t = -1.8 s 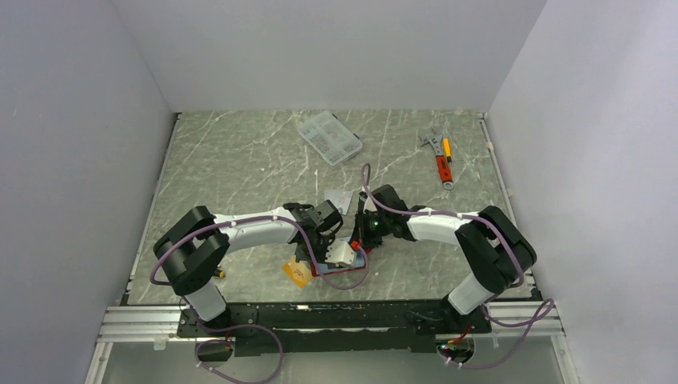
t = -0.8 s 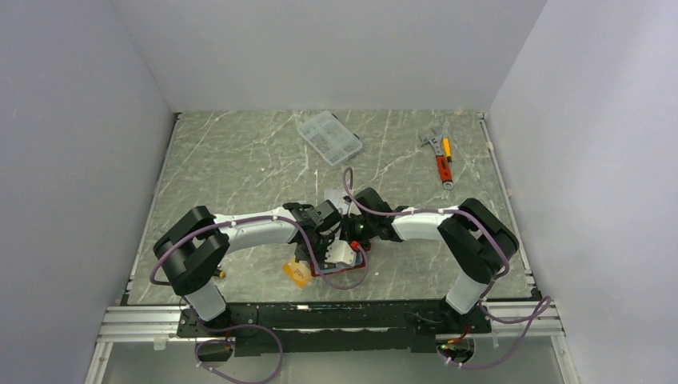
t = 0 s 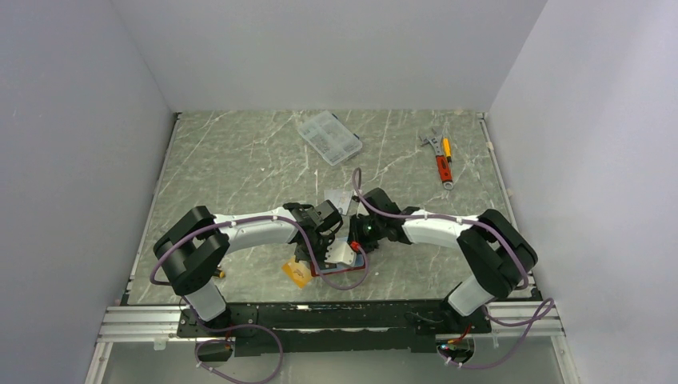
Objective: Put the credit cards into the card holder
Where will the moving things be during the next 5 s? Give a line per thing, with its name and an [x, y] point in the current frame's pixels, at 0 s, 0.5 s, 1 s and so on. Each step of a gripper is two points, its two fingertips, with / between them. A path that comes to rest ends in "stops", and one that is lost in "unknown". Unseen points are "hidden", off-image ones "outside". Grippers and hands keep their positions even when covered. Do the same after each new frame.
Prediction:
robot's left gripper: [310, 260]/[310, 260] [310, 260]/[310, 260] [311, 260]/[311, 260] [315, 257]/[315, 257] [322, 239]/[319, 248] [322, 147]/[328, 177] [344, 183]/[352, 203] [363, 192]/[367, 208] [361, 202]/[362, 207] [364, 204]/[365, 209] [367, 209]/[367, 212]
robot's right gripper: [344, 254]/[344, 254] [335, 248]/[335, 248] [339, 254]/[339, 254] [335, 255]/[335, 255] [360, 216]/[369, 219] [376, 200]/[391, 205] [376, 206]/[384, 210] [377, 209]/[383, 213] [378, 209]/[382, 211] [376, 210]/[380, 213] [375, 212]/[378, 215]

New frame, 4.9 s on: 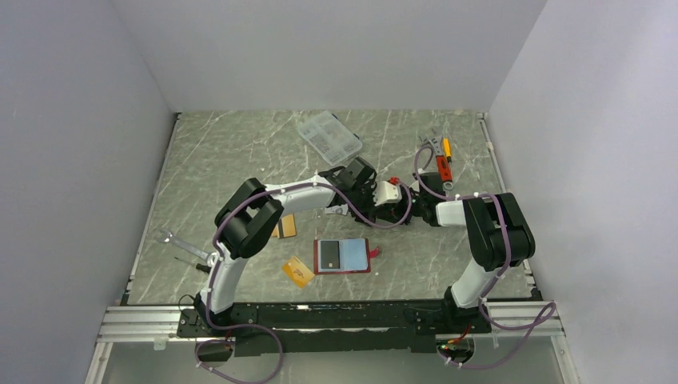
black credit card: [367, 210] [367, 211] [367, 212] [368, 213] [370, 216] [373, 219] [372, 219] [372, 219] [373, 222] stops
robot's left gripper: [367, 209]/[367, 212] [358, 197]/[359, 201] [361, 210]/[362, 214] [368, 215]/[368, 218] [370, 221]/[370, 223] [375, 231]/[375, 231] [373, 231]/[373, 231] [360, 225]/[360, 225] [364, 212]/[364, 212] [368, 215]/[368, 215] [369, 215]/[369, 215]
robot's right gripper: [375, 212]/[378, 215] [374, 212]/[378, 216] [374, 211]/[378, 216] [374, 212]/[378, 216] [375, 214]/[378, 217] [377, 218]/[380, 221] [379, 221]/[381, 223] [379, 223]/[379, 223] [381, 226]/[381, 227] stops

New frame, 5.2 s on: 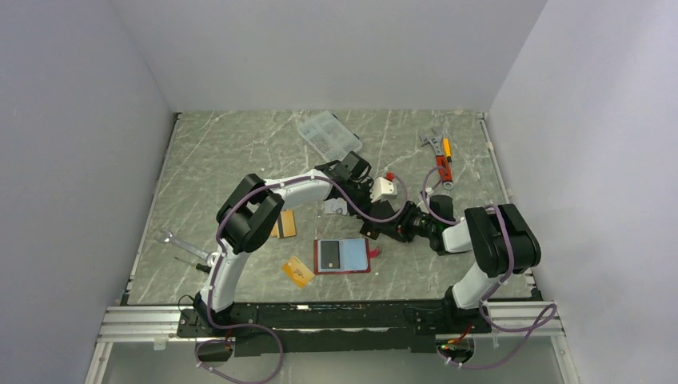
black credit card: [373, 224] [372, 224] [372, 223] [373, 220] [379, 216] [378, 206] [375, 192] [359, 192] [355, 192] [350, 192] [344, 187]
robot's left gripper: [369, 215]/[369, 215] [370, 215]/[370, 215] [369, 214]/[369, 214] [363, 212]/[363, 212] [345, 187]/[348, 194] [349, 195]/[357, 213] [352, 183]/[355, 191] [349, 191]/[348, 198] [342, 195]/[344, 204] [343, 198]/[343, 204] [342, 202]/[342, 202]
robot's right gripper: [377, 224]/[380, 229] [377, 223]/[378, 227] [377, 225]/[377, 225] [377, 221]/[377, 221] [378, 220]/[378, 220] [383, 208]/[383, 208] [380, 194]/[380, 194] [365, 192]/[365, 192] [362, 191]/[362, 191] [355, 191]/[355, 191] [349, 187]/[350, 187]

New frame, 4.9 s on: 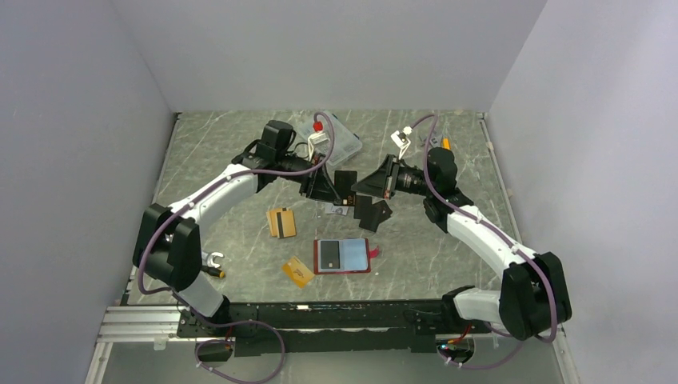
black credit card: [345, 188] [341, 187] [340, 189] [350, 207] [361, 226] [368, 246] [373, 256] stops
robot's left gripper: [342, 201]/[342, 202] [340, 199]/[340, 199] [338, 200]/[338, 200] [331, 189]/[331, 203] [270, 180]/[285, 207] [261, 180]/[278, 206] [288, 215]/[299, 236] [302, 219]/[312, 241] [307, 225]/[312, 247] [312, 230]/[314, 247] [312, 233]/[313, 246]
robot's right gripper: [351, 187]/[351, 187] [342, 183]/[342, 183] [336, 189]/[336, 190] [349, 189]/[349, 189] [366, 226]/[366, 226] [367, 252]/[367, 252] [373, 261]/[373, 261] [370, 263]/[370, 263] [369, 263]/[369, 263] [368, 264]/[368, 264] [374, 260]/[374, 260]

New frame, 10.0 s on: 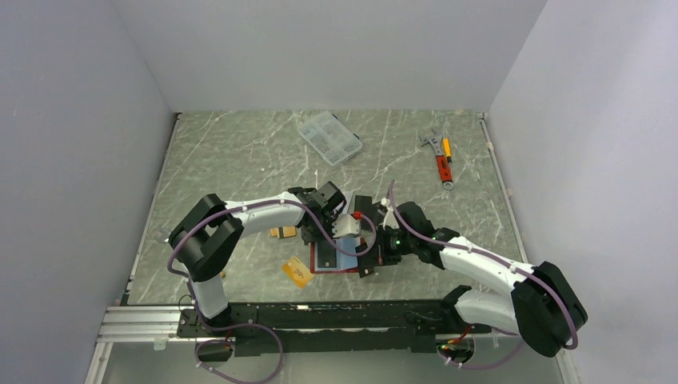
black credit card: [366, 261] [357, 261] [357, 263] [356, 264] [371, 246] [365, 251] [354, 261] [351, 263] [352, 261] [353, 258] [351, 254]
robot's left gripper: [314, 240]/[314, 240] [315, 241]/[315, 241] [318, 241]/[318, 241] [320, 242]/[320, 242] [332, 241]/[332, 241] [315, 250]/[315, 251] stops
robot's right gripper: [363, 264]/[363, 264] [356, 264]/[356, 264] [354, 268]/[354, 268] [352, 267]/[352, 267] [369, 252]/[369, 252] [356, 256]/[356, 256] [351, 265]/[351, 265] [348, 267]/[348, 267] [348, 263]/[348, 263] [344, 262]/[344, 262] [343, 258]/[343, 258]

